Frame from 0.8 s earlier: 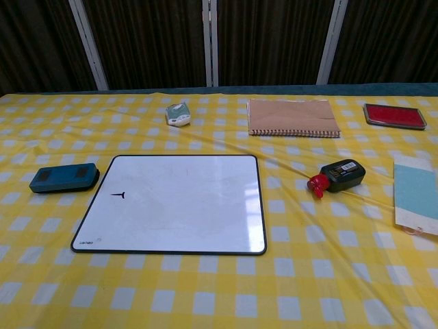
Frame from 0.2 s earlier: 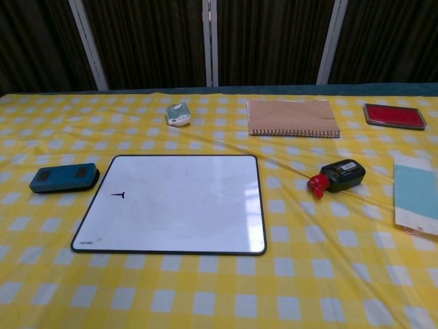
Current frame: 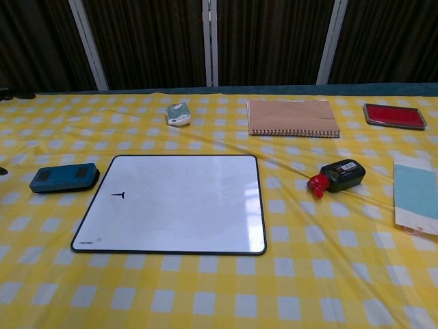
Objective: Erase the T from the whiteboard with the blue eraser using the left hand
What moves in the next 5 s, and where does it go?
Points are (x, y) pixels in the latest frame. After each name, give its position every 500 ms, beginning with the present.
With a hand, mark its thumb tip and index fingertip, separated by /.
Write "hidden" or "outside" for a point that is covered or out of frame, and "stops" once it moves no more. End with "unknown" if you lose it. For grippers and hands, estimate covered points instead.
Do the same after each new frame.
blue whiteboard eraser: (65, 178) (65, 178) (65, 178) (89, 169) (122, 162) (142, 173) (145, 189) (136, 180) (146, 192) (140, 186) (127, 168)
five-fingered robot hand: (7, 172)/(34, 97) (59, 178)/(87, 143) (65, 191)/(90, 164) (92, 179)/(112, 152) (128, 171)/(144, 143) (148, 181)/(164, 154) (152, 198)/(168, 170) (144, 189)/(157, 162) (154, 202)/(169, 175) (148, 194)/(163, 168) (135, 176)/(148, 150)

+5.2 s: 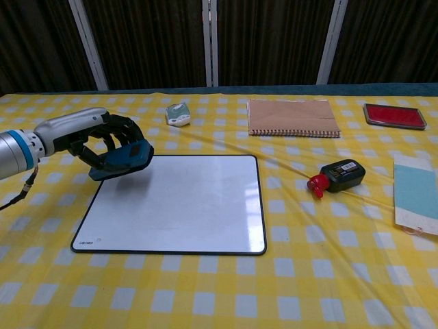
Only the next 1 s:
blue whiteboard eraser: (122, 160) (64, 161) (70, 169)
five-fingered robot hand: (129, 167)/(142, 141) (73, 171)/(90, 147) (30, 160)/(52, 99)

